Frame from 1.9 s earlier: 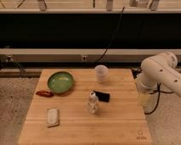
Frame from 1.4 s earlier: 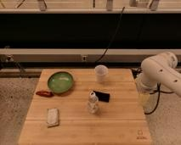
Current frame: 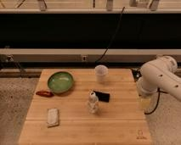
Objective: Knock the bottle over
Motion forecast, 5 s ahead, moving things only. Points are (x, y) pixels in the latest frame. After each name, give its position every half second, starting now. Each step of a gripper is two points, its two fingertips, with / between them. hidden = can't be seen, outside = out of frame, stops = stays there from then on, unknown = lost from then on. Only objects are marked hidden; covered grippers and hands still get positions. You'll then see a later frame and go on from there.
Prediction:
robot's right gripper: (141, 109)/(135, 88) (141, 112)/(134, 90) (141, 114)/(133, 93) (141, 117)/(132, 95) (139, 117)/(131, 98) (136, 117)/(129, 102) (130, 114)/(128, 110) (122, 115)/(122, 113) (114, 115)/(113, 113) (104, 114)/(103, 112) (101, 114)/(100, 112)

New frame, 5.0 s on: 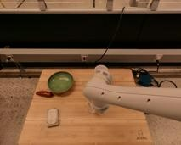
robot's right gripper: (101, 114)/(100, 112) (100, 112)/(99, 111) (100, 111)/(99, 109) (101, 110)/(100, 108) (101, 109)/(100, 107) (100, 108)/(100, 106) (100, 107)/(99, 105) (98, 106)/(97, 104) (97, 105)/(96, 103) (96, 104)/(95, 102) (94, 103)/(93, 101)

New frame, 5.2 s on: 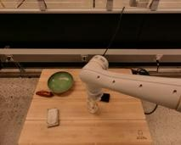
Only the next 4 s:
clear plastic bottle: (93, 102) (92, 102) (92, 101) (92, 100) (91, 99) (91, 99) (90, 97) (89, 90) (87, 85)
robot's right gripper: (94, 103)/(93, 101) (93, 102)/(92, 100) (92, 101)/(91, 100) (91, 101)/(90, 99) (90, 100)/(90, 98) (90, 99)/(89, 97) (88, 98)/(87, 97) (87, 97)/(86, 96) (86, 96)/(85, 95)

